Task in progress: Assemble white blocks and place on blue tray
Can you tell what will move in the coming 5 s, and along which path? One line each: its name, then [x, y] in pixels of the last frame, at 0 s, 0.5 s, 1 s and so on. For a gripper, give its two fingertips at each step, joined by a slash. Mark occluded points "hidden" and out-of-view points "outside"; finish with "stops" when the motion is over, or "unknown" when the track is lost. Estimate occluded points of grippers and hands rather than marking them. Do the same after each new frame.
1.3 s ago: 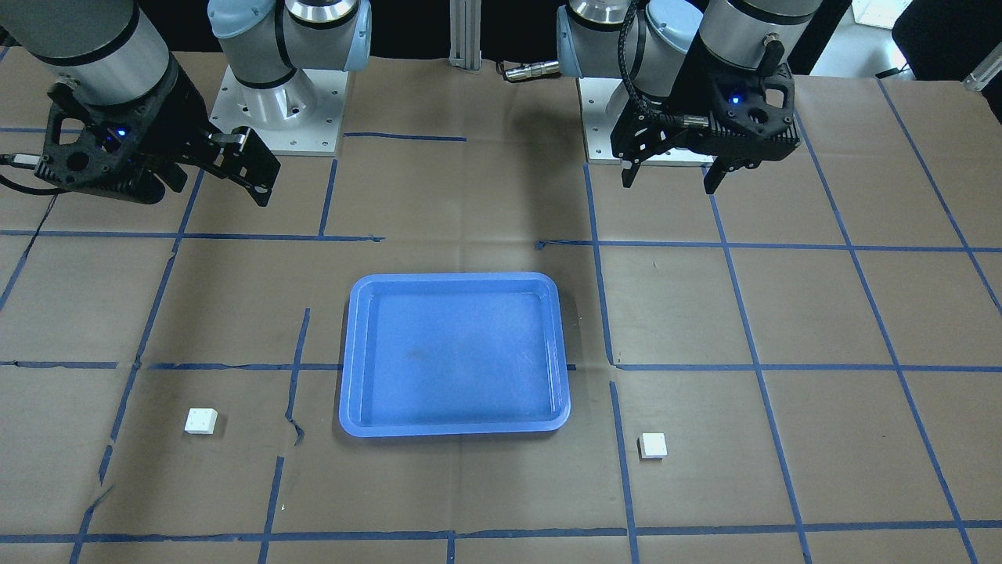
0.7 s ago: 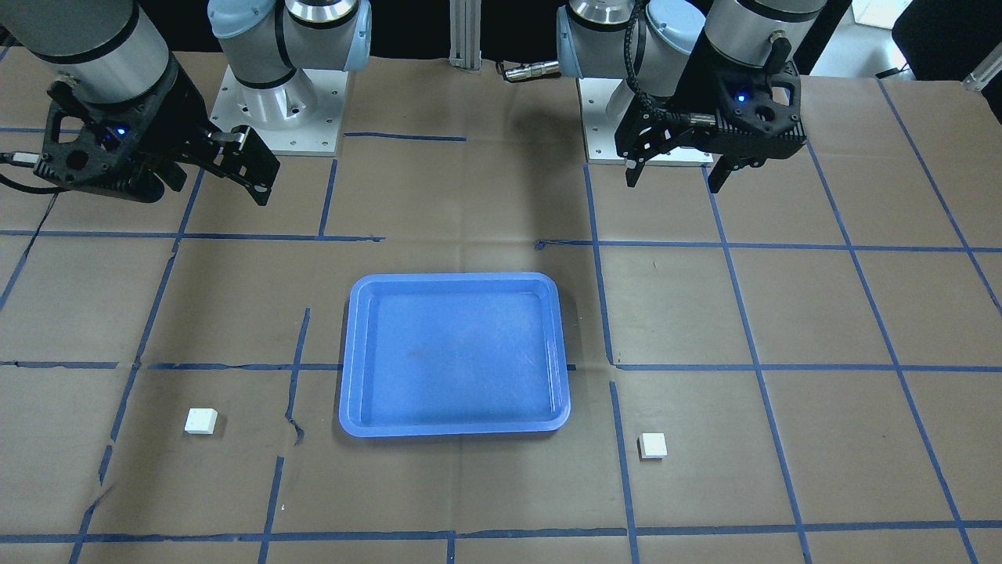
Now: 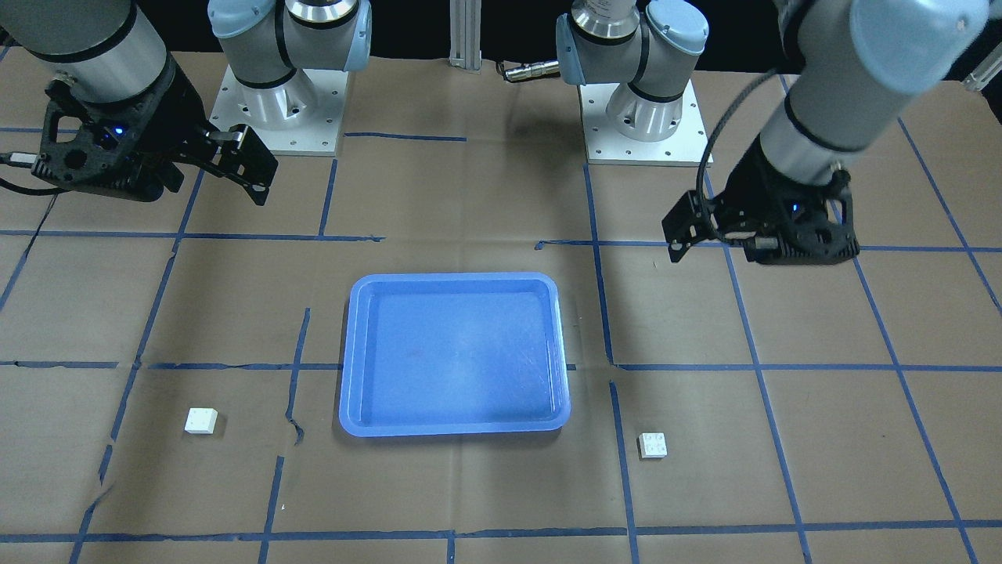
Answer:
small white block: [653, 447] [653, 447] [653, 447] [653, 447] [640, 444] [627, 442] hidden hidden hidden hidden hidden
robot's left gripper: [751, 249]/[679, 252] [716, 374]/[654, 375] [699, 417]/[641, 416] [683, 427]/[645, 426] [674, 429]/[652, 429] [625, 411]/[603, 407] [528, 367]/[512, 351] [483, 328]/[479, 308] [477, 320]/[475, 300] [470, 324]/[468, 292] [473, 330]/[470, 276]
robot's right gripper: [260, 199]/[181, 187] [237, 198]/[149, 210] [192, 194]/[117, 243] [121, 218]/[90, 290] [80, 256]/[66, 328] [108, 315]/[91, 385] [162, 367]/[139, 429] [193, 385]/[173, 445] [202, 392]/[183, 449] [203, 407]/[192, 439] [199, 414]/[192, 436]

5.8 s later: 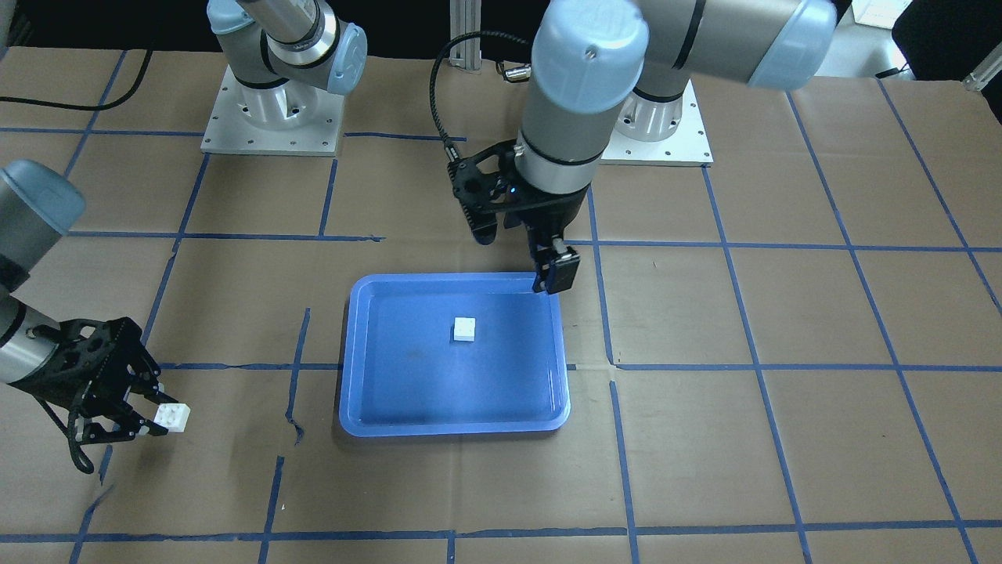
small white block: [172, 417] [276, 374] [380, 332] [406, 334] [431, 337] [436, 333] [441, 330] [444, 329] stops
robot's left gripper: [585, 248]/[541, 191] [648, 218]/[577, 184] [689, 202]/[609, 186] [693, 196]/[612, 186] stops
robot's right gripper: [173, 383]/[164, 407] [257, 346]/[252, 370] [376, 323]/[374, 345] [426, 325]/[424, 345] [429, 331]/[427, 349] [432, 328]/[430, 346] [439, 324]/[438, 342] [442, 322]/[441, 340] stops

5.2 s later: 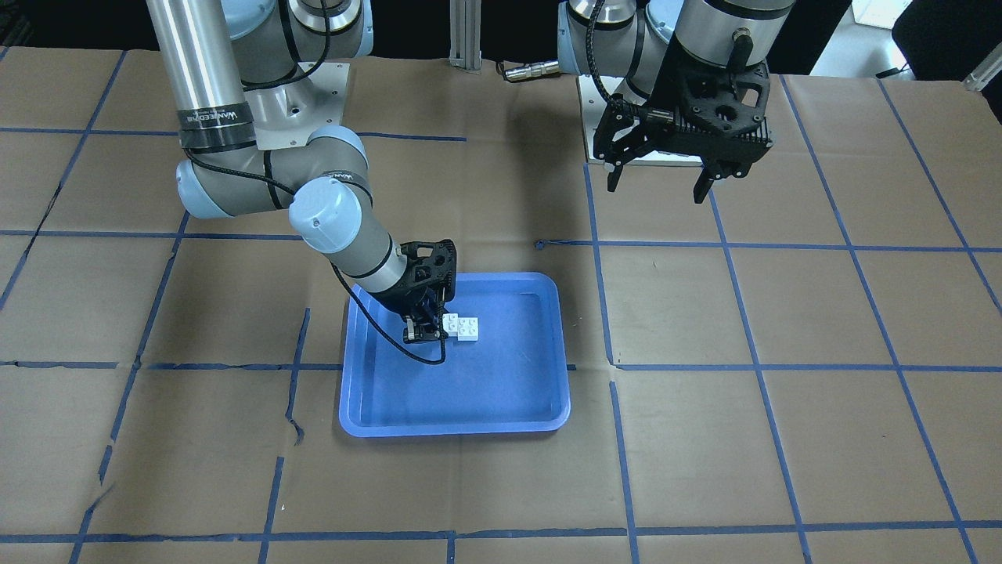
robot's right gripper: [445, 318]/[444, 336] [446, 319]/[445, 337] [446, 319]/[445, 337] [446, 319]/[445, 337] [446, 319]/[445, 338] [446, 311]/[443, 344] [444, 304]/[439, 353] [435, 301]/[425, 353] [406, 283]/[372, 336] [348, 258]/[284, 294] [290, 206]/[208, 213]

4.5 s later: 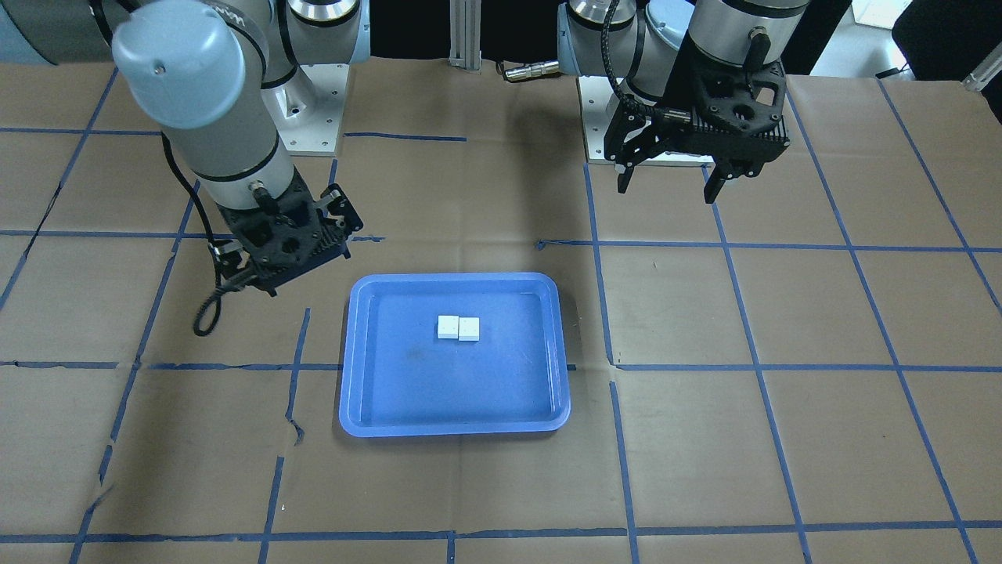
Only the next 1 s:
robot's right gripper: [348, 258]/[284, 294] [290, 206]/[208, 213] [262, 169]/[176, 170]

